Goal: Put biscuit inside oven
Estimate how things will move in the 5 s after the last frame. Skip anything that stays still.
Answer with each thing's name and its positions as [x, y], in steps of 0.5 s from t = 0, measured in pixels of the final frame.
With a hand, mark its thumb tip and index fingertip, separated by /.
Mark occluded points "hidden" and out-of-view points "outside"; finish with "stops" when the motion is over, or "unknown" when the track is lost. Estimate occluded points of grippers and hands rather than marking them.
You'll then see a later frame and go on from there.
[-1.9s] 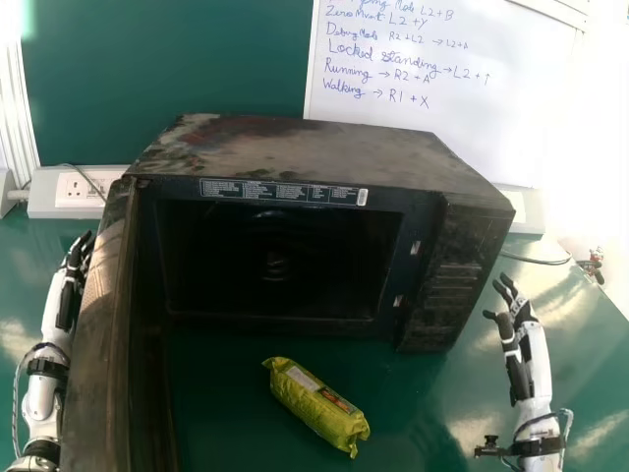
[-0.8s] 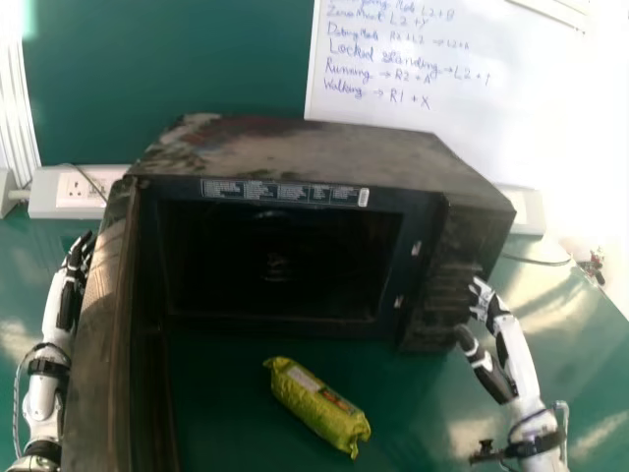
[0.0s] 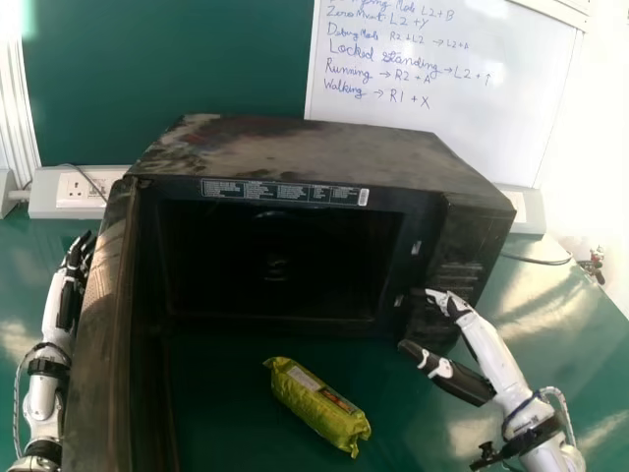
right robot hand: [400, 344]/[411, 292] [376, 352]/[390, 297] [347, 371]/[363, 316] [325, 384]/[346, 332] [311, 397]/[336, 348] [302, 405]/[329, 357] [298, 412]/[324, 363] [296, 414]/[322, 366] [294, 414]/[320, 368] [291, 417]/[316, 371] [290, 424]/[316, 380]

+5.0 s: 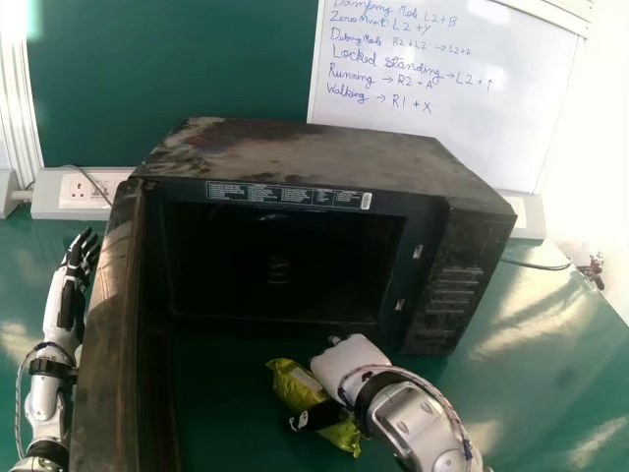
yellow-green biscuit packet: [318, 406] [318, 406] [315, 407] [310, 410] [307, 411] [309, 406] [314, 399] [312, 367] [305, 338] [299, 315] [293, 292]
right robot hand: [290, 424]/[316, 380] [291, 426]/[313, 383] [289, 428]/[309, 387] [288, 428]/[304, 390] [287, 428]/[301, 391] [290, 423]/[304, 387] [294, 416]/[310, 381] [295, 383]/[312, 351] [287, 354]/[308, 324] [280, 332]/[302, 301] [273, 310]/[297, 278]

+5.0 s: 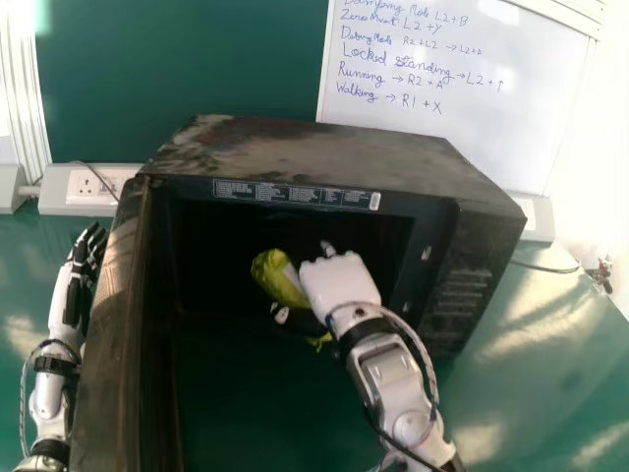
yellow-green biscuit packet: [293, 292] [288, 280] [293, 259] [293, 254] [291, 252] [292, 252] [278, 267] [274, 270] stops
left robot hand: [80, 258]/[96, 223] [80, 257]/[96, 222] [80, 257]/[97, 222] [80, 256]/[97, 221] [80, 256]/[97, 220] [80, 256]/[98, 220] [80, 256]/[98, 220] [80, 256]/[99, 220] [81, 256]/[99, 220] [83, 255]/[101, 220] [91, 252]/[104, 218]
right robot hand: [273, 310]/[297, 278] [269, 295]/[293, 266] [276, 271]/[299, 248] [275, 265]/[299, 244] [273, 264]/[297, 244] [273, 264]/[298, 245] [269, 273]/[302, 239] [265, 276]/[300, 239] [261, 283]/[299, 242] [257, 304]/[294, 258] [260, 319]/[298, 264]

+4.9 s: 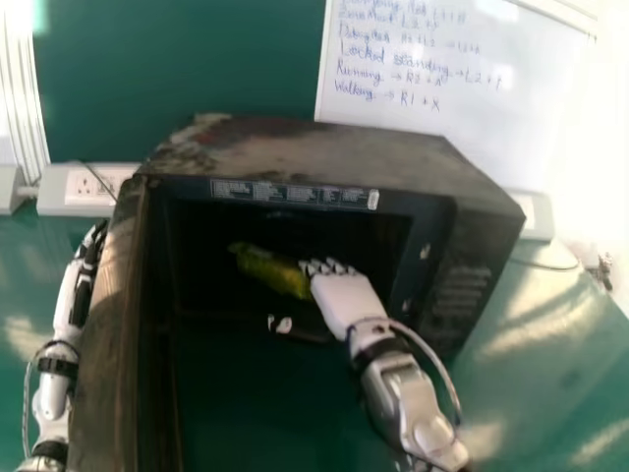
black microwave oven door: [125, 356] [125, 356] [175, 351] [225, 347] [262, 337] [267, 331] [267, 331] [273, 332] [279, 333] [291, 335] [289, 335]
left robot hand: [90, 254]/[104, 219] [95, 246]/[101, 210] [106, 249]/[107, 209] [117, 253]/[113, 207] [125, 255]/[116, 206] [123, 256]/[115, 206] [124, 255]/[114, 206] [145, 272]/[125, 221] [161, 281]/[131, 230] [157, 264]/[116, 217] [170, 288]/[122, 210]
right robot hand: [258, 318]/[294, 264] [271, 326]/[313, 266] [295, 325]/[340, 262] [318, 323]/[366, 257] [361, 302]/[406, 250] [555, 273]/[557, 255] [543, 288]/[533, 278] [540, 309]/[524, 290] [538, 327]/[517, 300] [536, 326]/[515, 298] [529, 325]/[508, 297]

